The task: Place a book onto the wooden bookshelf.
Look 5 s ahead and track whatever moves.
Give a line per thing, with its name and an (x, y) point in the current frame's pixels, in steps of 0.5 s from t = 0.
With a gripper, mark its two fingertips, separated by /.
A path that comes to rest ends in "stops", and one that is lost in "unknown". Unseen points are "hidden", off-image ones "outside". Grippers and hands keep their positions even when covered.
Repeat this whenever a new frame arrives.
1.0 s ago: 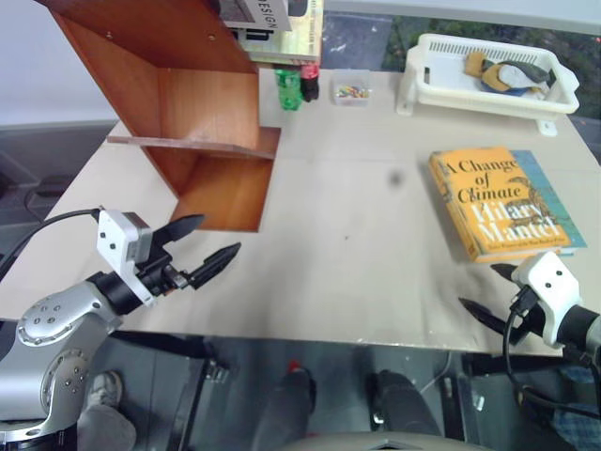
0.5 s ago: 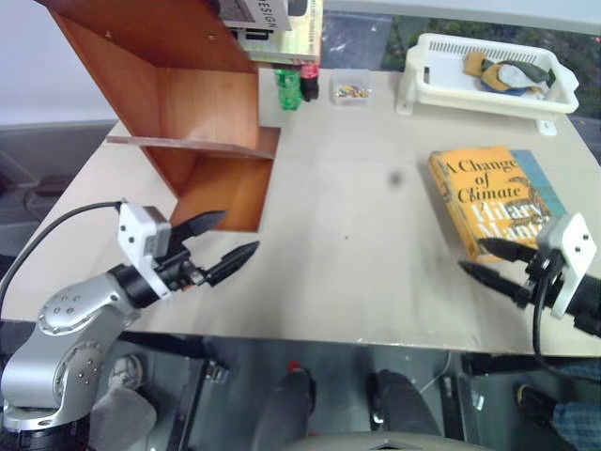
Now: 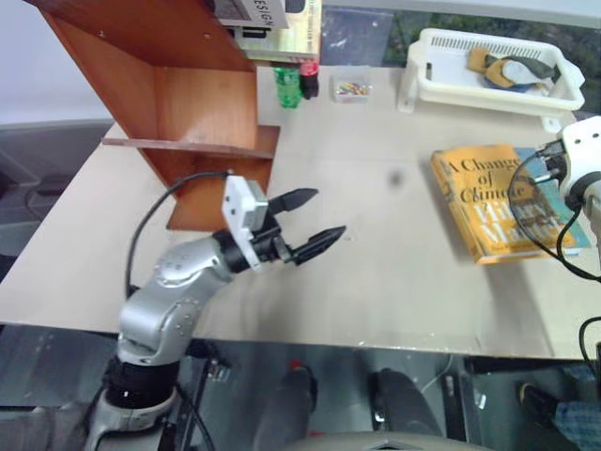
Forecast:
orange hardcover book: (498, 201) (495, 200) (490, 199) (488, 197) (488, 197) (485, 197) (460, 196) (426, 196) (413, 195) (415, 195) (419, 195)
teal hardcover book: (516, 202) (514, 200) (510, 198) (507, 196) (507, 196) (503, 196) (478, 195) (444, 195) (435, 195) (439, 196) (442, 197)
left gripper: (318, 191)/(347, 227) (324, 193)/(354, 227) (318, 190)/(349, 224) (315, 192)/(346, 223) (315, 187)/(346, 219) (312, 188)/(344, 219) (309, 190)/(341, 220) (307, 193)/(339, 222) (314, 192)/(337, 210) (327, 189)/(335, 190) (348, 200)/(363, 180)
right gripper: (529, 184)/(539, 162) (544, 195)/(560, 180) (543, 195)/(551, 185) (547, 191)/(547, 183) (546, 192)/(544, 177) (545, 195)/(544, 181) (523, 197)/(521, 184) (494, 201)/(491, 187) (486, 199)/(497, 185) (491, 192)/(526, 179) (442, 247)/(484, 205)

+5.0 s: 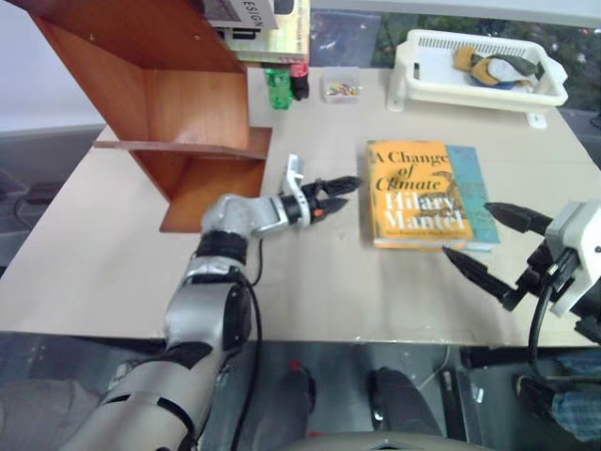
orange hardcover book: (419, 195) (423, 195) (423, 195) (423, 193) (414, 169) (400, 137) (340, 106) (265, 96) (183, 125) (153, 138) (158, 135)
teal hardcover book: (442, 197) (447, 199) (447, 199) (447, 199) (441, 191) (432, 180) (424, 176) (422, 175) (413, 173) (409, 173) (414, 174)
left gripper: (348, 200)/(363, 180) (381, 202)/(395, 187) (383, 203)/(396, 187) (386, 200)/(392, 191) (372, 179)/(378, 180) (353, 153)/(360, 164) (308, 101)/(310, 120) (246, 81)/(252, 106) (176, 113)/(177, 135) (164, 131)/(163, 166) (231, 147)/(242, 176)
right gripper: (442, 247)/(484, 205) (445, 256)/(494, 220) (452, 260)/(505, 227) (455, 258)/(509, 225) (442, 257)/(490, 221) (427, 258)/(466, 218) (422, 228)/(454, 179) (407, 203)/(434, 153) (391, 194)/(416, 141) (388, 195)/(412, 143) (395, 203)/(417, 157)

